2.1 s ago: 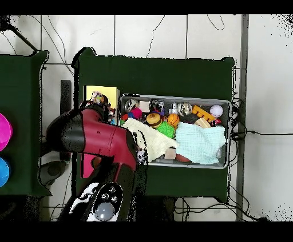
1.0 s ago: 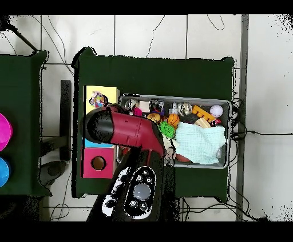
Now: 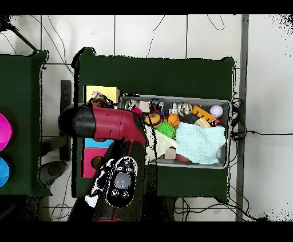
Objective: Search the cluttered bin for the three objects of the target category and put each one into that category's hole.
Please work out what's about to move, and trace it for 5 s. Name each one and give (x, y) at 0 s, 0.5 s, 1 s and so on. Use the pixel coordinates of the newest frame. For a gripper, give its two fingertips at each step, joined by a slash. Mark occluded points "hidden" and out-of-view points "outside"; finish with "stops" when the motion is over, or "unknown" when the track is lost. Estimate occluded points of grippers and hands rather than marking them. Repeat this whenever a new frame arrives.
gripper: (113, 103)/(113, 103) (107, 98)/(107, 98) (100, 99)/(100, 99) (99, 101)/(99, 101) (100, 102)/(100, 102) (100, 100)/(100, 100) (100, 99)/(100, 99) (100, 99)/(100, 99) (102, 99)/(102, 99) stops

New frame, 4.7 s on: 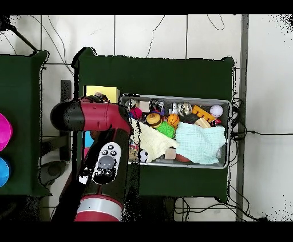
gripper: (104, 100)/(104, 100) (103, 101)/(103, 101) (104, 101)/(104, 101) (104, 102)/(104, 102) (104, 101)/(104, 101) (103, 100)/(103, 100) (100, 97)/(100, 97) (99, 98)/(99, 98) (100, 101)/(100, 101) (98, 103)/(98, 103) (94, 107)/(94, 107)

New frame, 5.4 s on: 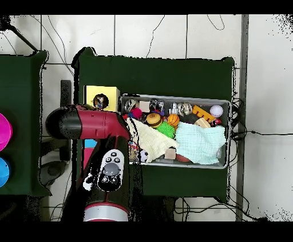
gripper: (95, 108)/(95, 108) (95, 107)/(95, 107) (95, 106)/(95, 106) (96, 105)/(96, 105) (103, 103)/(103, 103) (103, 103)/(103, 103) (101, 105)/(101, 105) (102, 104)/(102, 104) (104, 102)/(104, 102) (105, 97)/(105, 97) (105, 97)/(105, 97)

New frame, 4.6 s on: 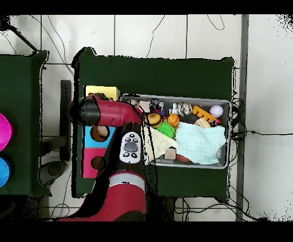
gripper: (105, 97)/(105, 97) (106, 96)/(106, 96) (105, 95)/(105, 95) (103, 95)/(103, 95) (105, 90)/(105, 90) (117, 89)/(117, 89) (129, 95)/(129, 95) (130, 102)/(130, 102) (127, 114)/(127, 114) (128, 125)/(128, 125) (123, 133)/(123, 133)

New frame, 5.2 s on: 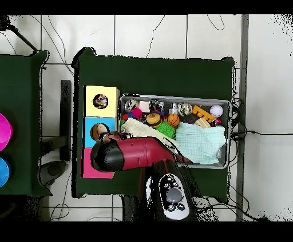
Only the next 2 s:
gripper: (118, 133)/(119, 133) (117, 130)/(126, 130) (136, 122)/(145, 124) (134, 125)/(143, 126) (116, 128)/(125, 127)

